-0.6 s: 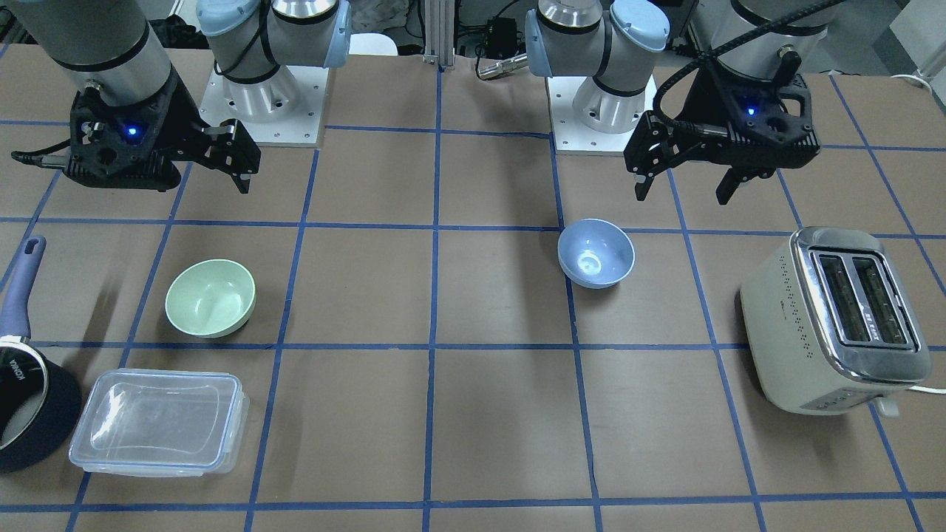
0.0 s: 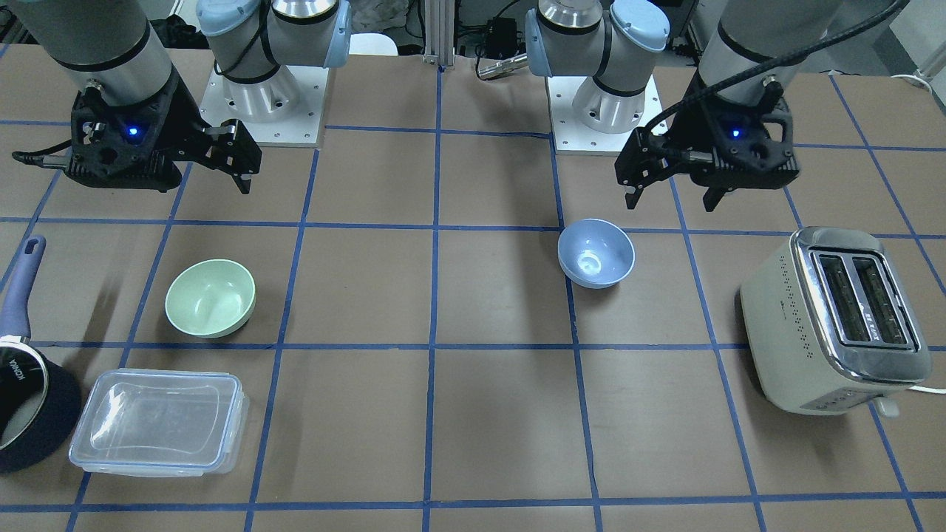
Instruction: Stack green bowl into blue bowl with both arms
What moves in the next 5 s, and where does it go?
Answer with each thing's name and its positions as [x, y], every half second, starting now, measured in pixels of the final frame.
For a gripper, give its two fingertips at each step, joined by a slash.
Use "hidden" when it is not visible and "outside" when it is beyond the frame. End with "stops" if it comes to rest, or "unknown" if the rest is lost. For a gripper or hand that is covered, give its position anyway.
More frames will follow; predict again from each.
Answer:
green bowl: [210, 299] [210, 299] [210, 299] [210, 299] [210, 299] [210, 299] [204, 300] [193, 302] [198, 305] [253, 311] [332, 320]
blue bowl: [596, 253] [596, 254] [597, 256] [598, 261] [600, 269] [543, 292] [491, 316] [460, 336] [438, 350] stops
robot's left gripper: [702, 205]/[630, 203] [634, 240]/[579, 239] [588, 243]/[538, 240] [582, 249]/[547, 248] [565, 262]/[559, 262] [508, 285]/[506, 285] [425, 329]/[422, 329] [408, 345]/[405, 345] [449, 348]/[407, 349] [606, 318]/[538, 311] [695, 244]/[624, 235]
robot's right gripper: [246, 189]/[172, 188] [246, 194]/[172, 193] [187, 243]/[119, 234] [177, 293]/[117, 285] [205, 306]/[150, 303] [212, 303]/[162, 301] [191, 300]/[182, 300] [164, 302]/[161, 302] [160, 305]/[157, 305] [218, 312]/[215, 312] [335, 310]/[332, 310]

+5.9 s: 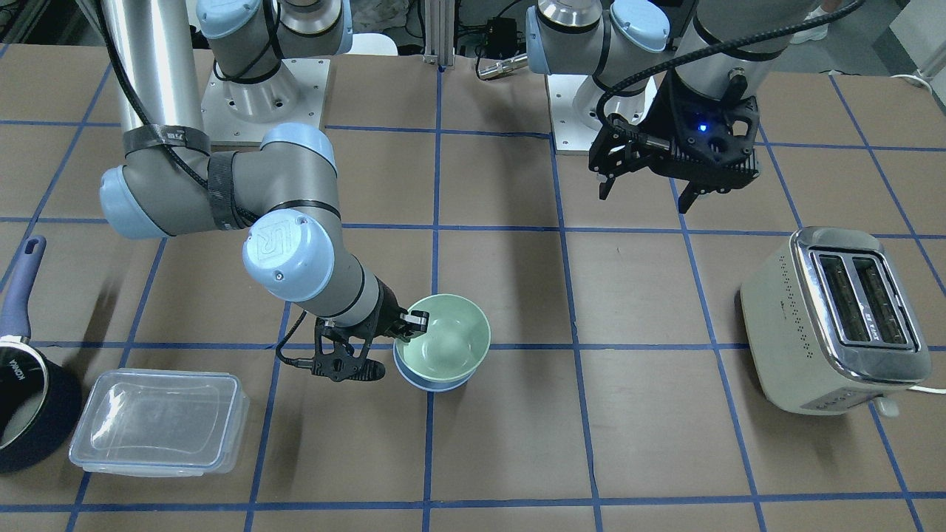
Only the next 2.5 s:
robot's right gripper: [407, 333]/[405, 333] [406, 335]/[403, 335] [404, 340]/[381, 337] [379, 329]/[322, 321] [298, 254]/[230, 252] [257, 204]/[185, 200]

